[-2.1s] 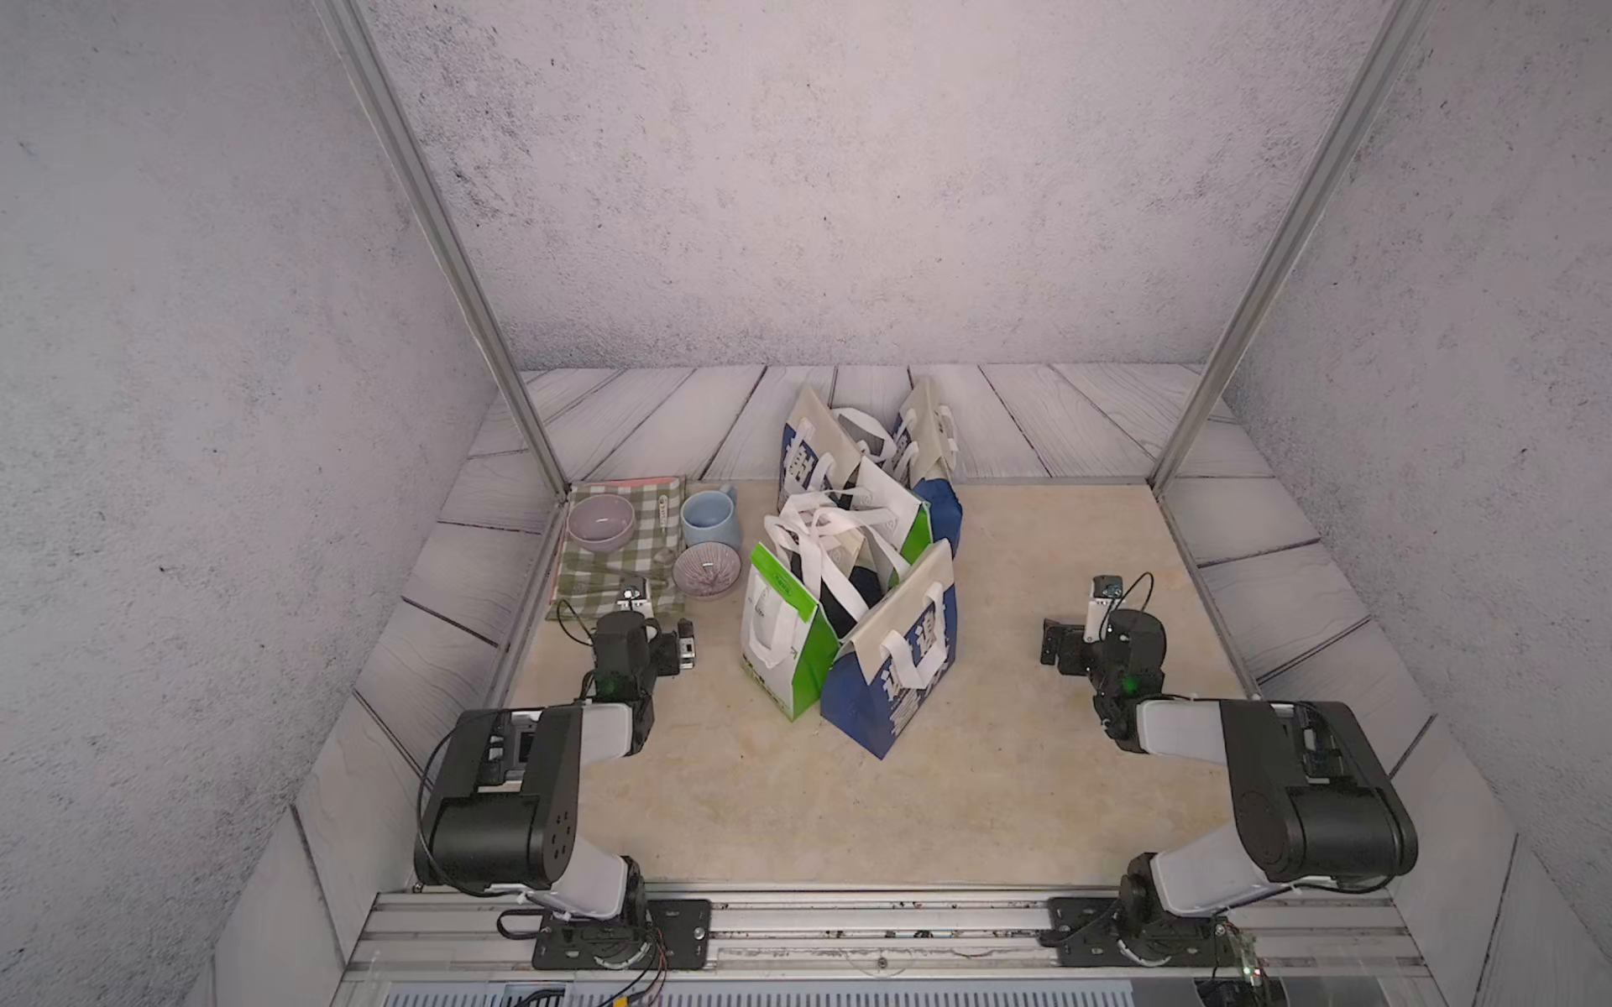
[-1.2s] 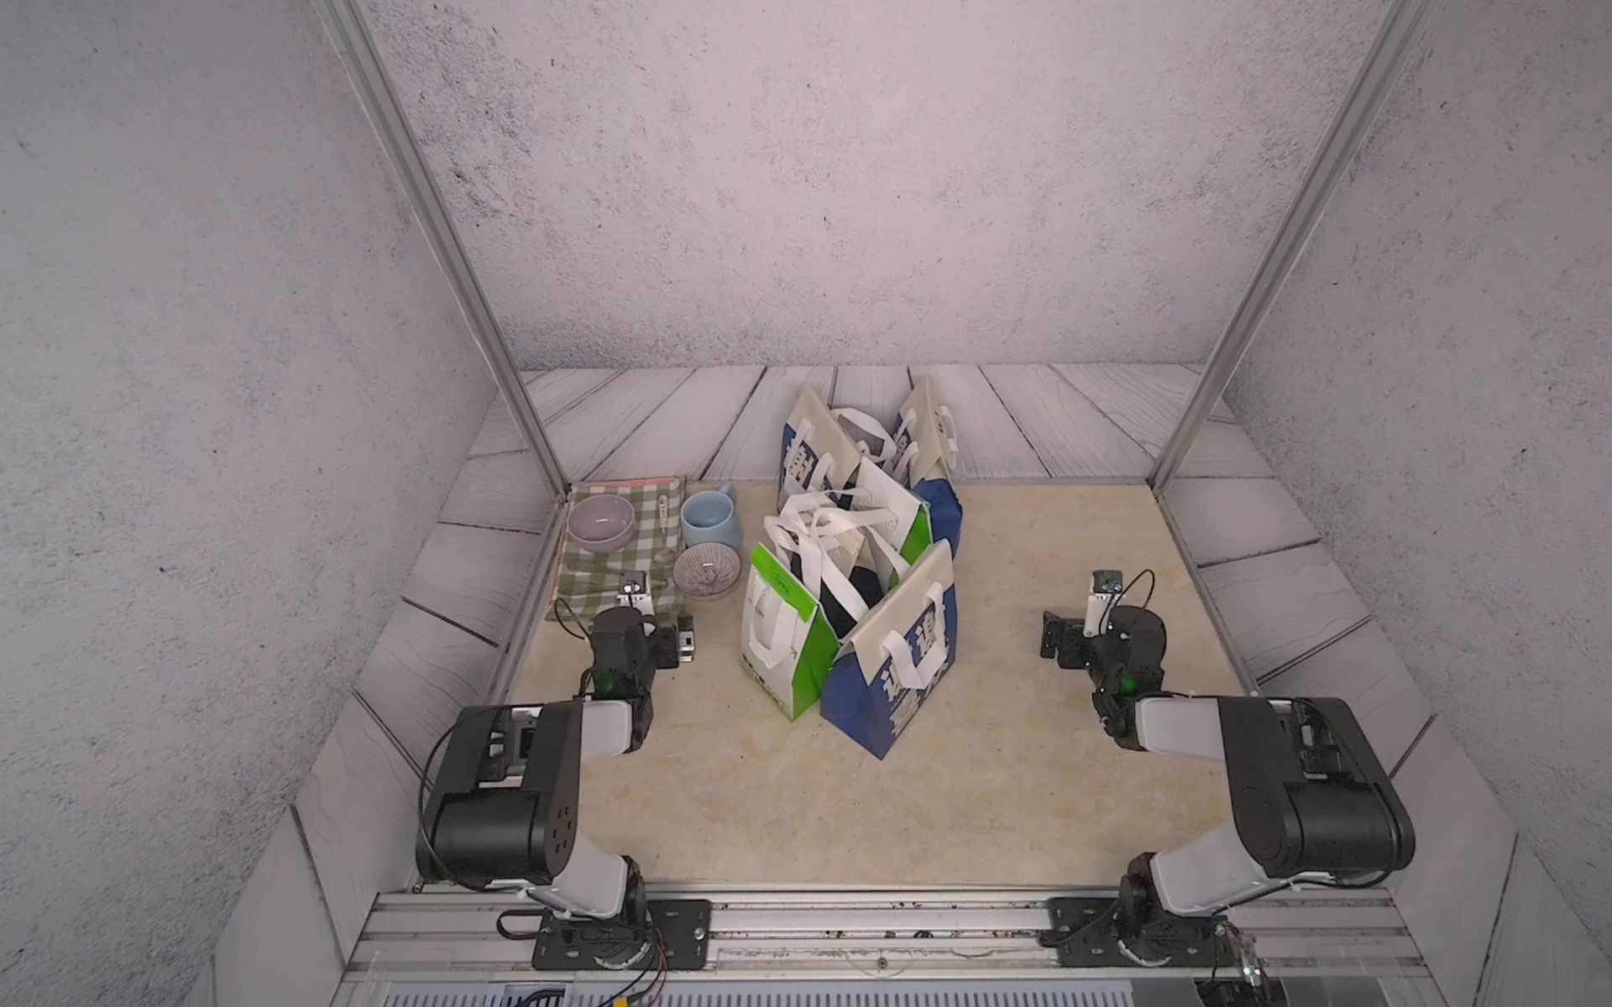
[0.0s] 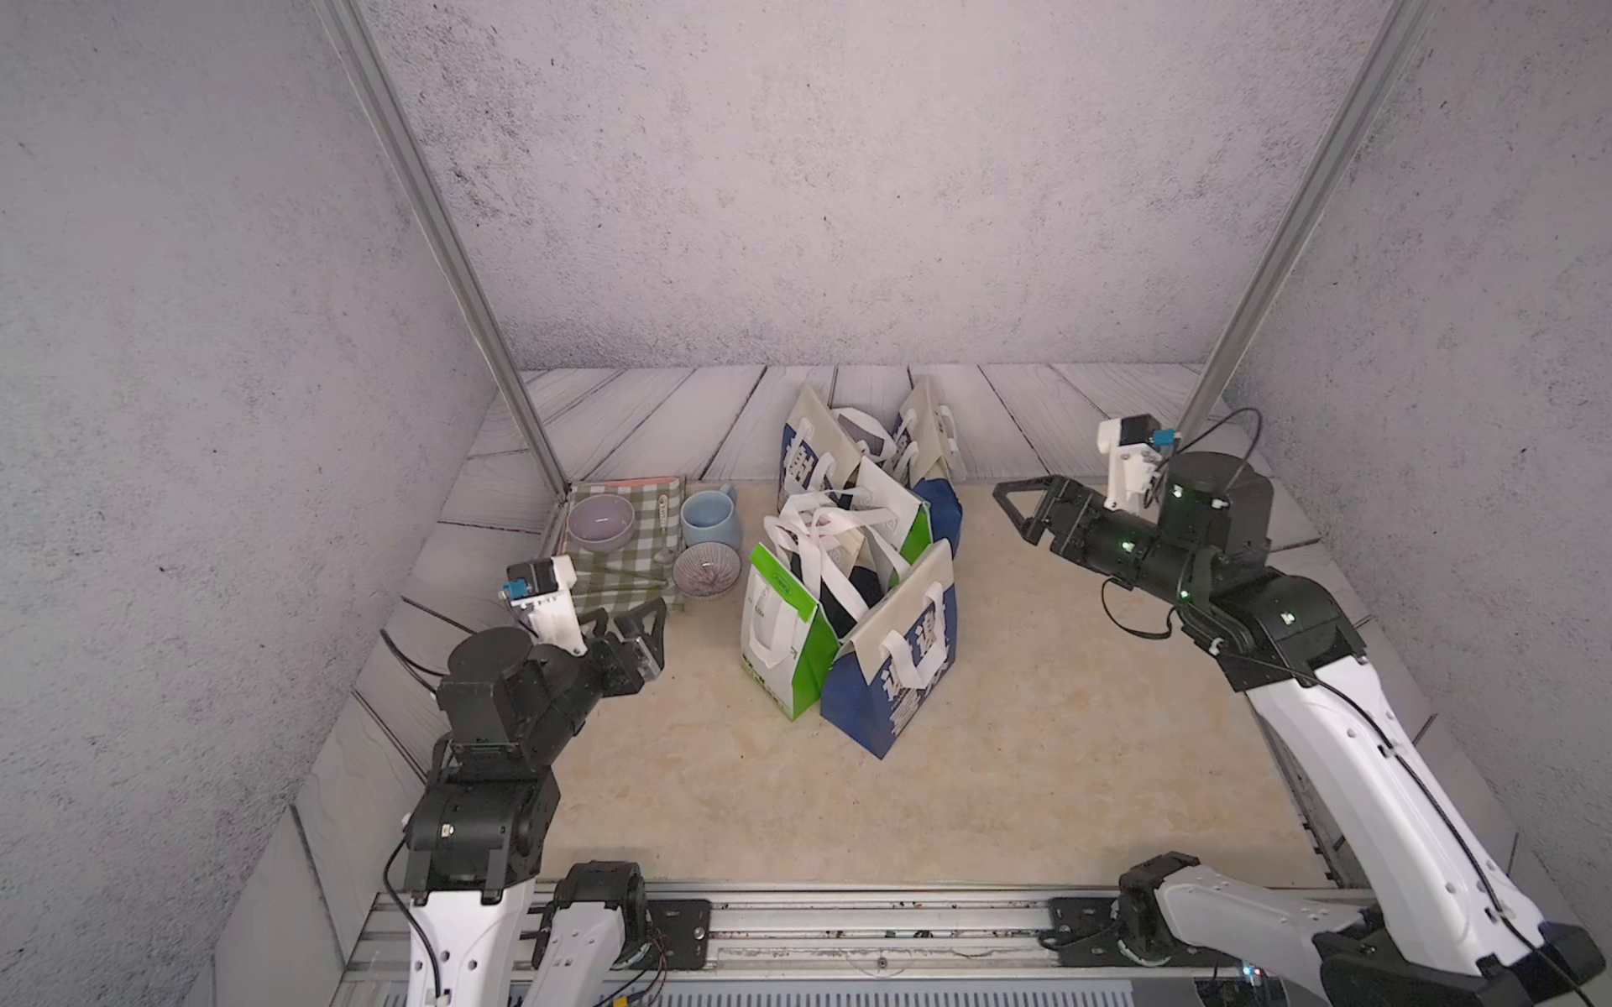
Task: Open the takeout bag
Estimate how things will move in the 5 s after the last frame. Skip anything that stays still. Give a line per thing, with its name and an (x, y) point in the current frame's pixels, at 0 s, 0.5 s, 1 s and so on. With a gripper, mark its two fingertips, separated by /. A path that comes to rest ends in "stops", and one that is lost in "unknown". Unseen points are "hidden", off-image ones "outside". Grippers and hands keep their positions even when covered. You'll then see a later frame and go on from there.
blue and beige takeout bag: (892, 652) (892, 653) (895, 658) (913, 674) (931, 690) (930, 708) (900, 729) (896, 731) (899, 723) (905, 700) (907, 707)
robot's left gripper: (608, 611)/(663, 601) (619, 671)/(672, 664) (617, 674)/(671, 669) (620, 675)/(674, 670) (666, 648)/(709, 652) (726, 611)/(758, 631) (774, 624)/(801, 661) (773, 653)/(801, 687) (792, 668)/(821, 693) (819, 659)/(846, 683) (841, 697)/(856, 715)
robot's right gripper: (997, 490)/(1038, 511) (901, 566)/(955, 581) (885, 590)/(929, 594) (921, 603)/(924, 603) (957, 645)/(958, 644) (945, 686)/(945, 685) (927, 696)/(924, 664) (925, 707)/(925, 663) (920, 674)/(920, 673) (922, 661)/(921, 658) (915, 641)/(926, 593)

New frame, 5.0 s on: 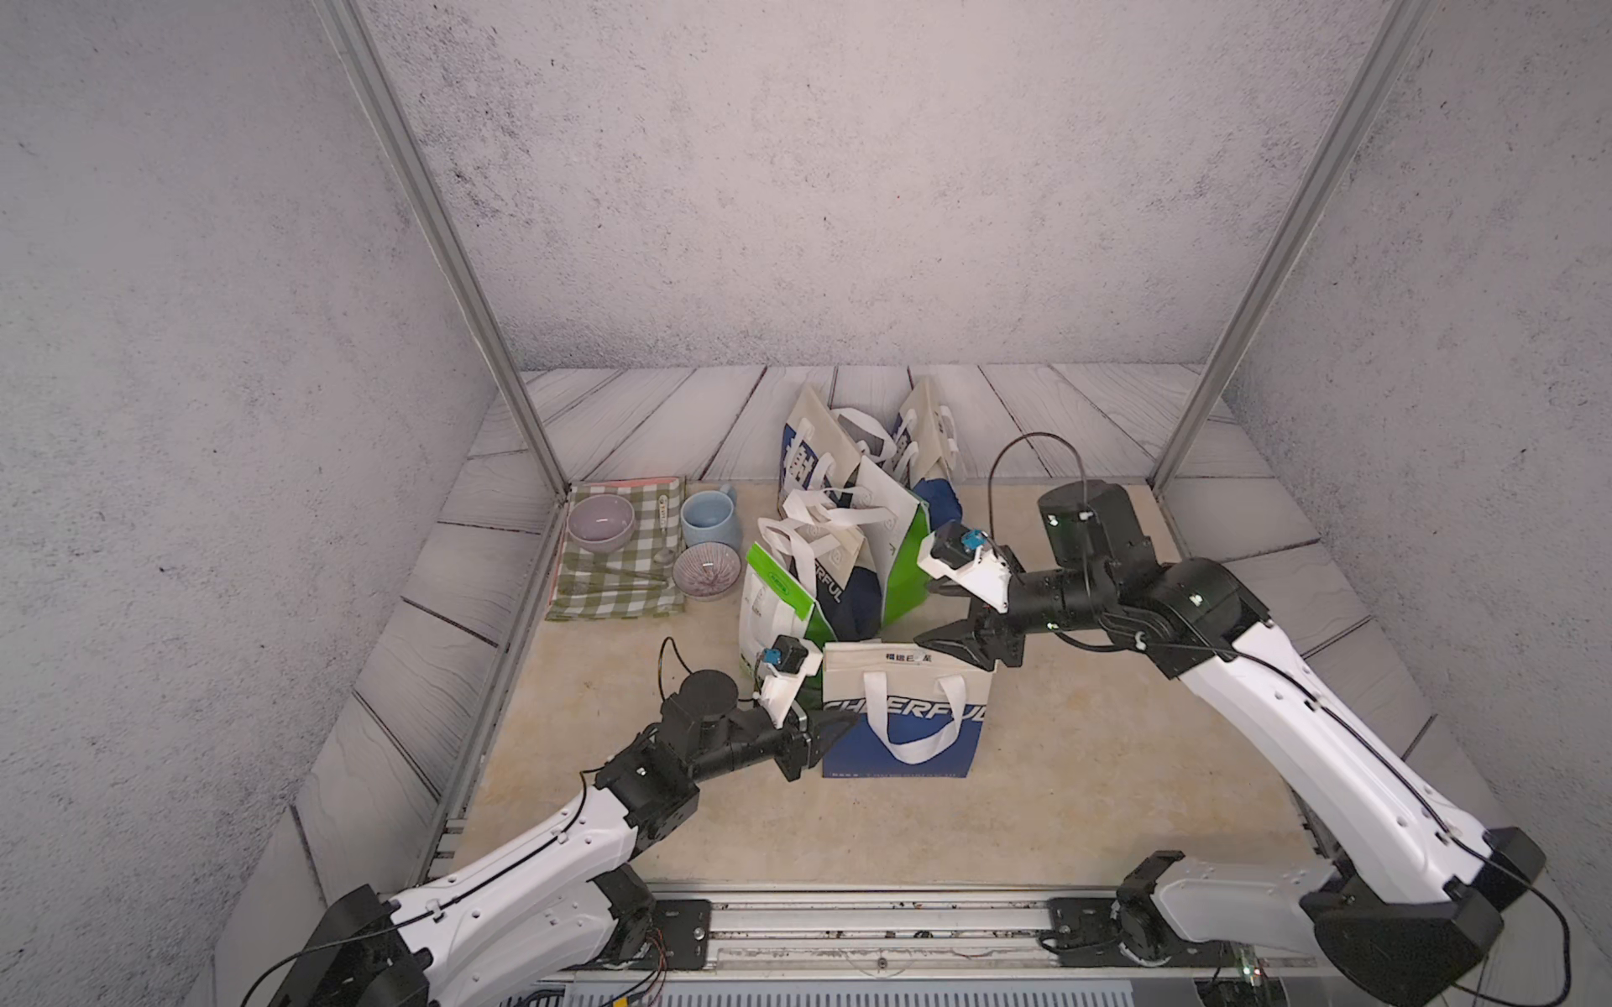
blue and beige takeout bag: (907, 707) (914, 717) (929, 715) (942, 692) (943, 685) (944, 679) stops
robot's left gripper: (841, 697)/(856, 715) (868, 717)/(869, 718) (900, 715)/(901, 716) (918, 698)/(919, 699) stops
robot's right gripper: (915, 640)/(926, 593) (947, 594)/(969, 592) (916, 628)/(927, 650) (910, 645)/(922, 671) (897, 648)/(908, 675) (900, 632)/(904, 653) (903, 647)/(903, 647) (908, 647)/(908, 648) (913, 626)/(913, 627) stops

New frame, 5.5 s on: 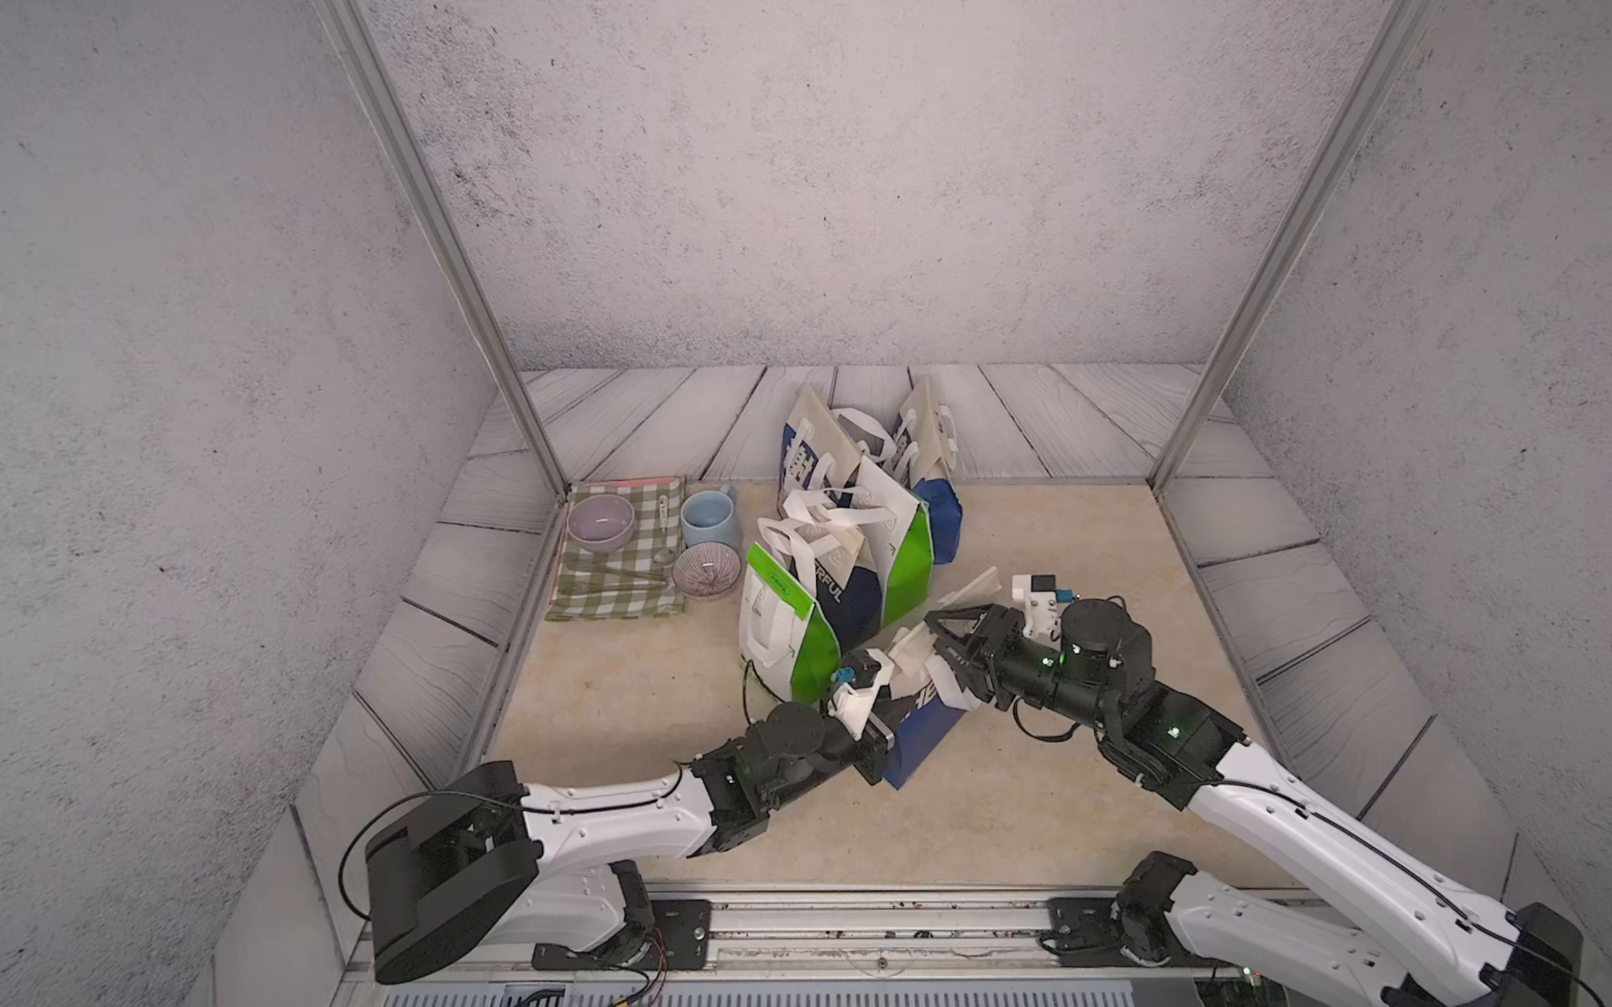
robot's right gripper: (929, 615)/(937, 640) (953, 612)/(959, 638) (943, 612)/(945, 619) (943, 613)/(943, 614) (943, 572)/(943, 573) (955, 578)/(964, 602) (943, 611)/(955, 636) (933, 604)/(939, 621) (934, 606)/(935, 611) (935, 599)/(935, 599) (939, 588)/(939, 589)

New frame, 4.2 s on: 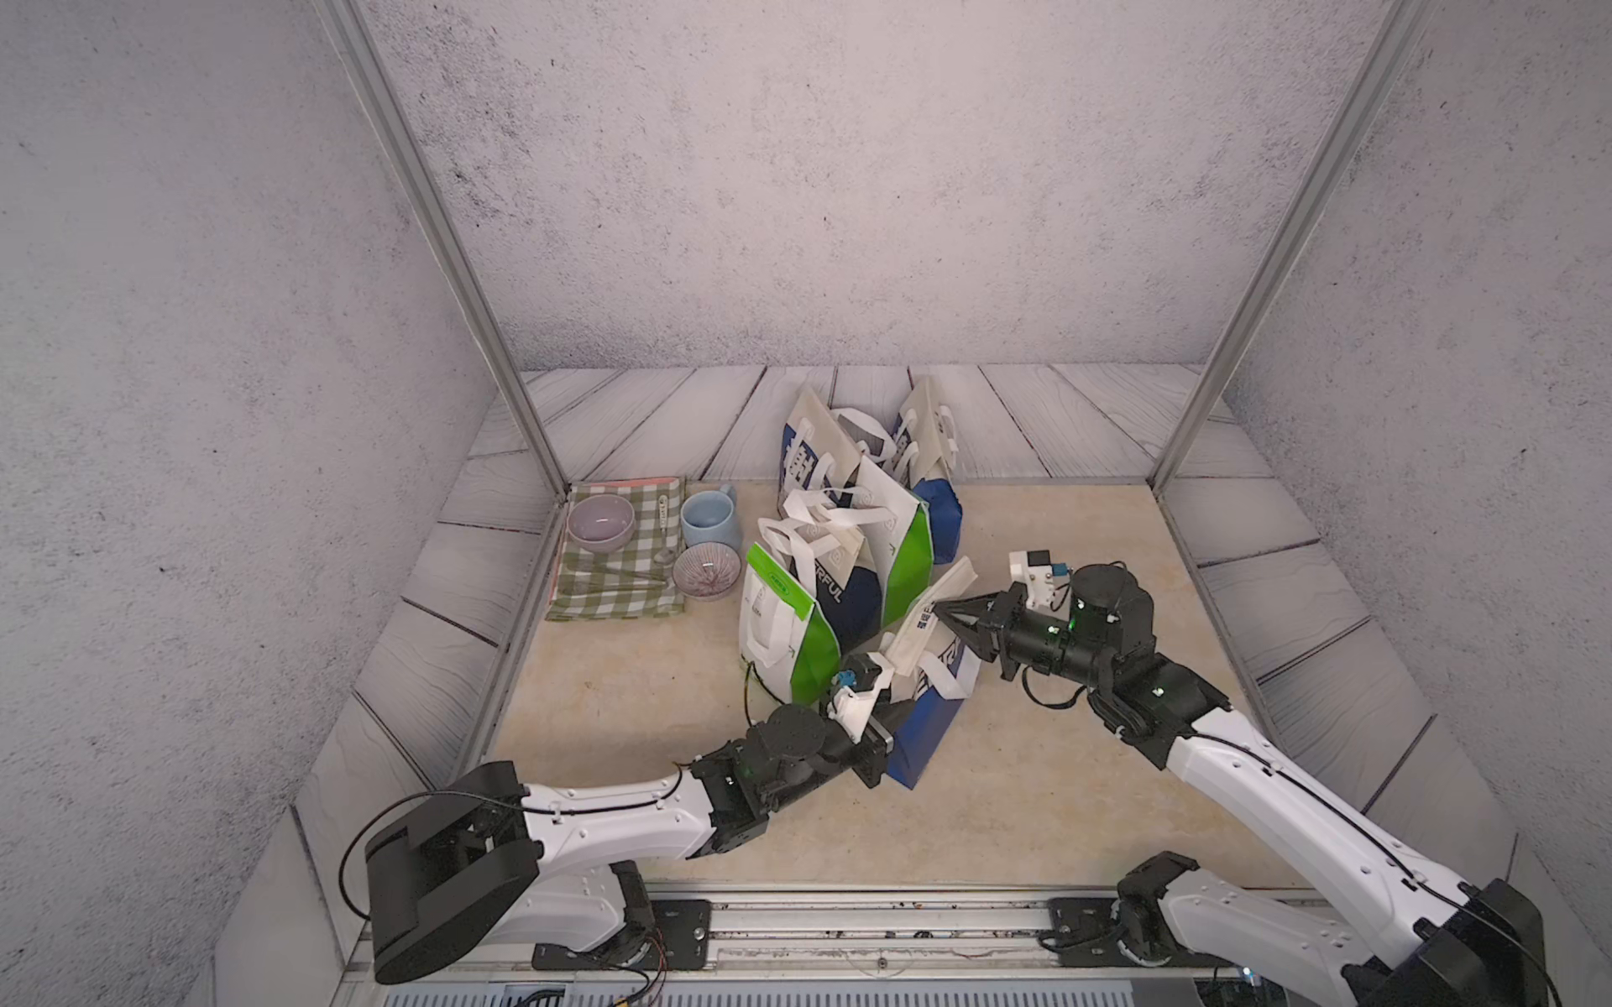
blue and beige takeout bag: (929, 675) (939, 675) (944, 675) (936, 684) (928, 693) (919, 702) stops
robot's left gripper: (912, 701)/(913, 702) (912, 702)/(913, 703) (912, 703)/(913, 704) (907, 707)/(908, 709) (892, 721)/(893, 723) (883, 728)/(884, 729) (858, 721)/(878, 746) (835, 716)/(855, 743) stops
robot's right gripper: (934, 609)/(934, 609) (937, 587)/(937, 587) (940, 583)/(940, 584) (953, 542)/(973, 553) (992, 606)/(1022, 573) (969, 662)/(975, 594) (940, 674)/(933, 607) (928, 675)/(919, 612) (967, 651)/(986, 583) (963, 654)/(985, 598) (956, 659)/(962, 632)

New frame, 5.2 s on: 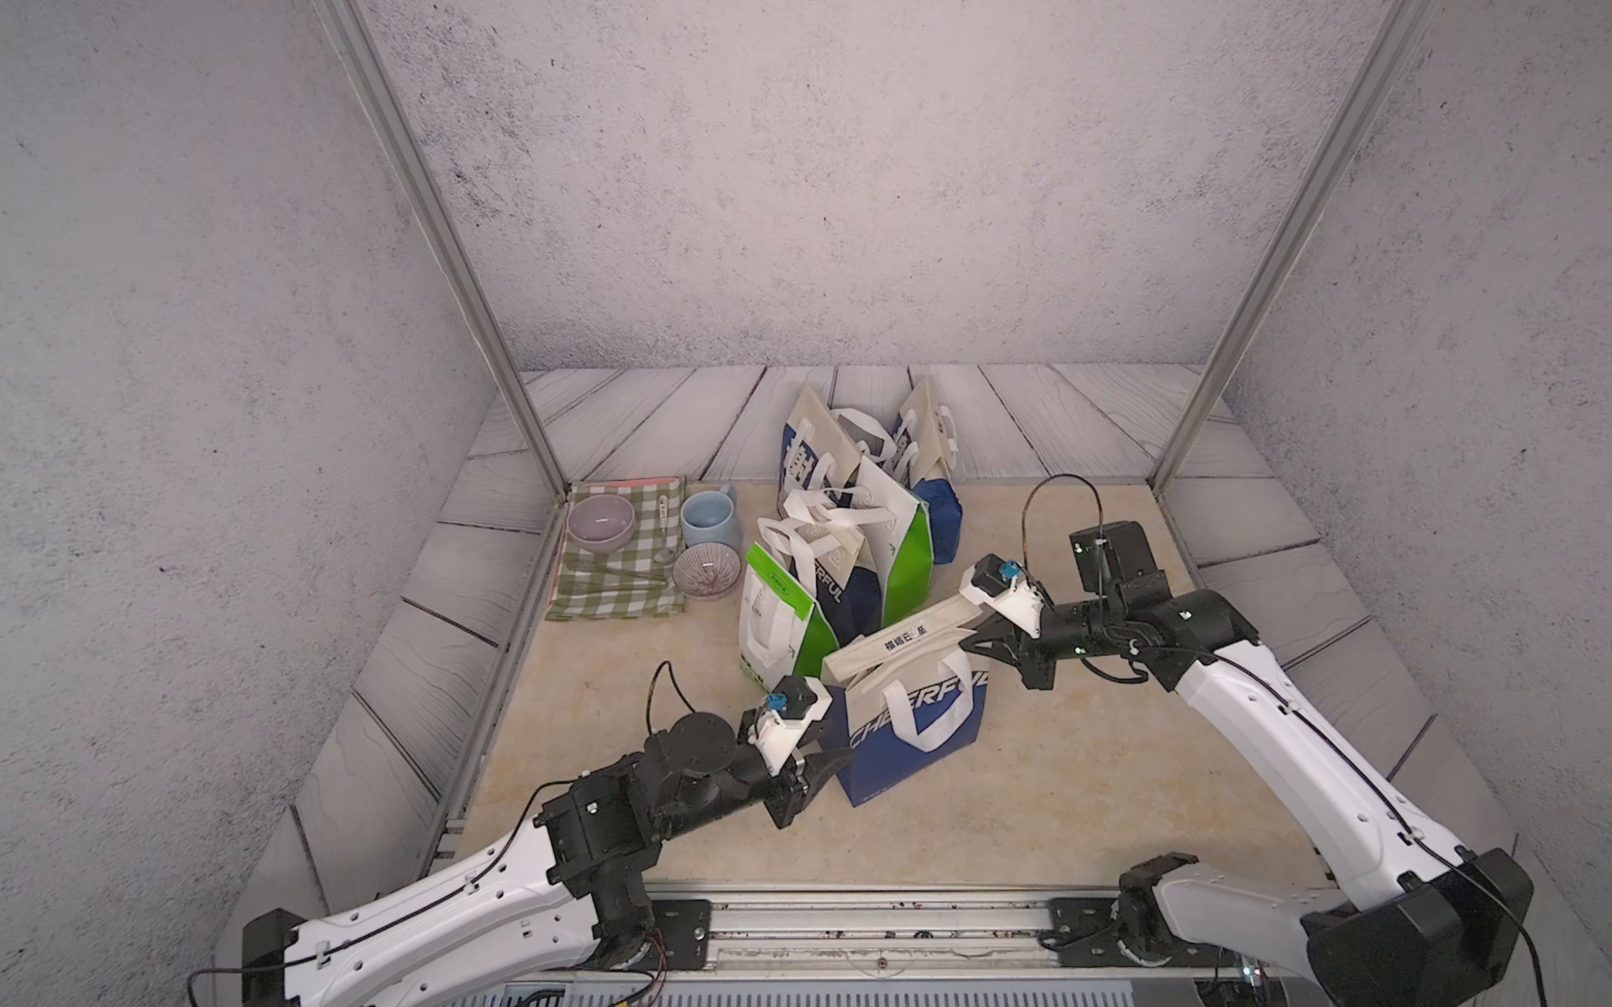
blue and beige takeout bag: (907, 700) (979, 627) (1031, 566) (1050, 521) (1070, 476) (1099, 458) (1133, 457) (1167, 456) stops
robot's left gripper: (833, 725)/(852, 752) (819, 733)/(837, 760) (801, 740)/(820, 767) (788, 747)/(808, 773) (786, 748)/(806, 774) (785, 747)/(805, 773) (787, 748)/(806, 774) (786, 748)/(806, 773) (781, 743)/(802, 768) (766, 724)/(792, 744) (727, 713)/(757, 727)
robot's right gripper: (961, 645)/(961, 644) (1017, 597)/(1018, 596) (1117, 521)/(1117, 521) (1147, 430)/(1147, 430) (1128, 422)/(1128, 422) (1139, 426)/(1139, 426) (1194, 428)/(1194, 428) (1186, 421)/(1223, 430) (1162, 478)/(1207, 498) (1000, 544)/(1042, 538) (836, 637)/(868, 605)

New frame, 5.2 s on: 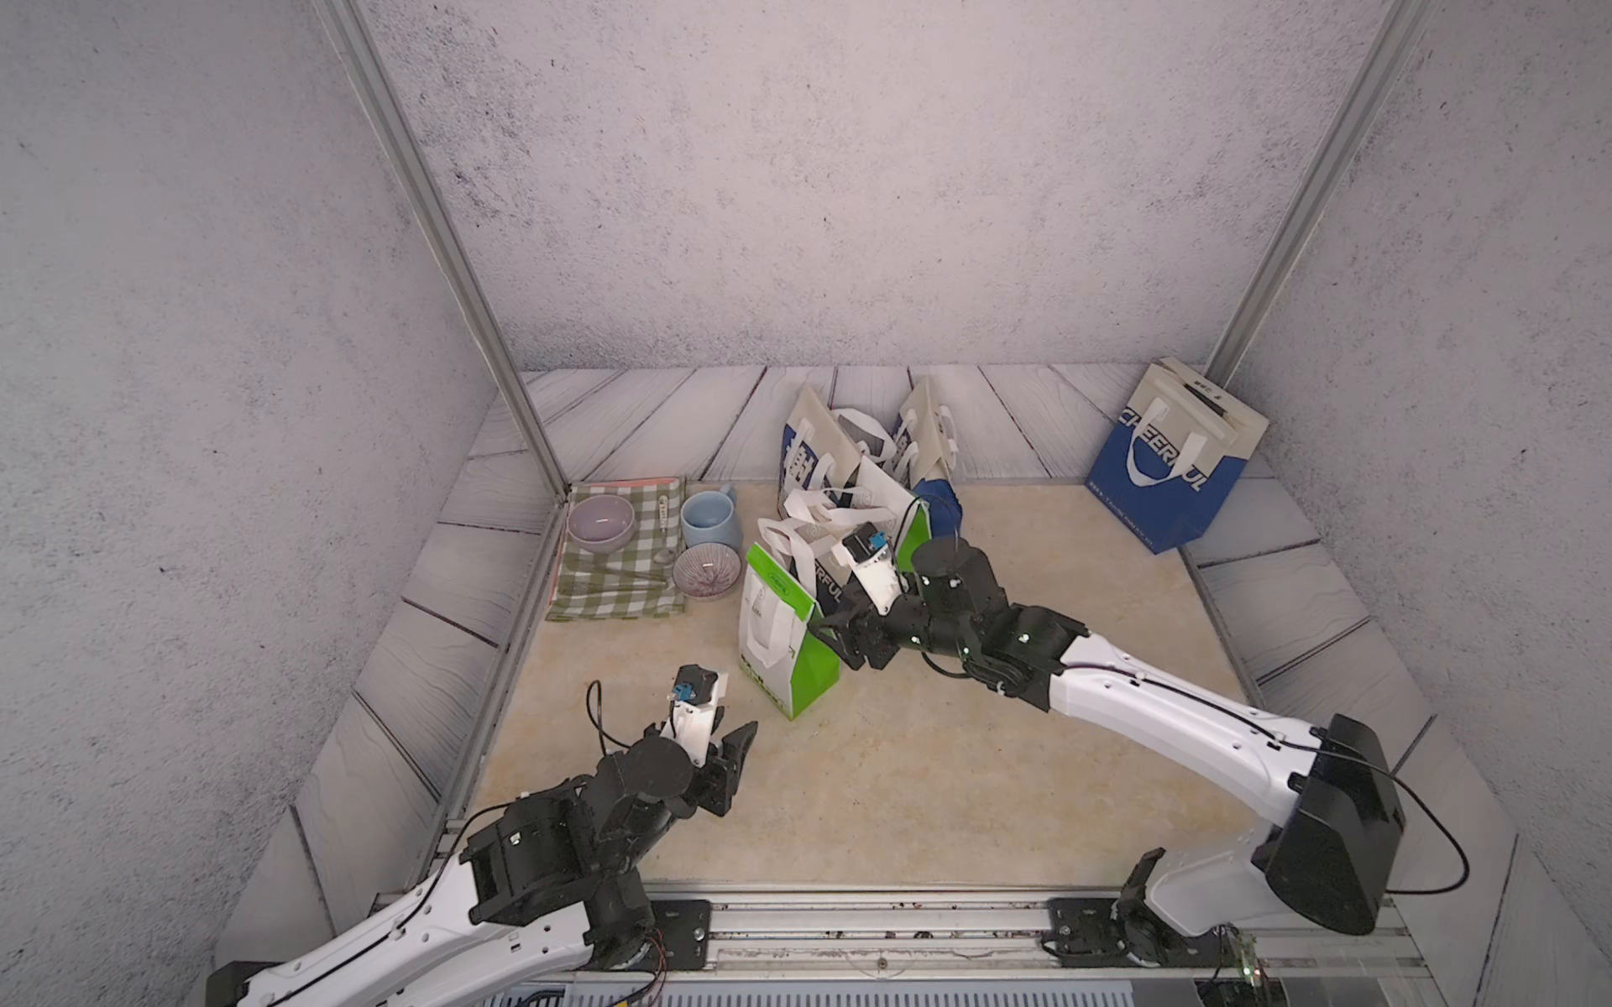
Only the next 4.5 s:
green and white takeout bag: (788, 629) (786, 632) (830, 702) (850, 721) (860, 724) (868, 730) (876, 725) (884, 711) (889, 694) (888, 691)
robot's left gripper: (725, 712)/(755, 726) (726, 712)/(757, 728) (755, 711)/(792, 736) (789, 719)/(823, 747) (819, 722)/(846, 750) (851, 750)/(865, 770) (861, 750)/(862, 752) (883, 726)/(884, 727) (901, 711)/(902, 712) (904, 708)/(905, 709)
robot's right gripper: (809, 627)/(842, 594) (797, 610)/(800, 607) (862, 672)/(862, 670) (885, 683)/(886, 671) (891, 690)/(893, 659) (897, 652)/(910, 614) (941, 630)/(957, 623) (908, 641)/(919, 659) (889, 655)/(899, 680) (881, 647)/(886, 674)

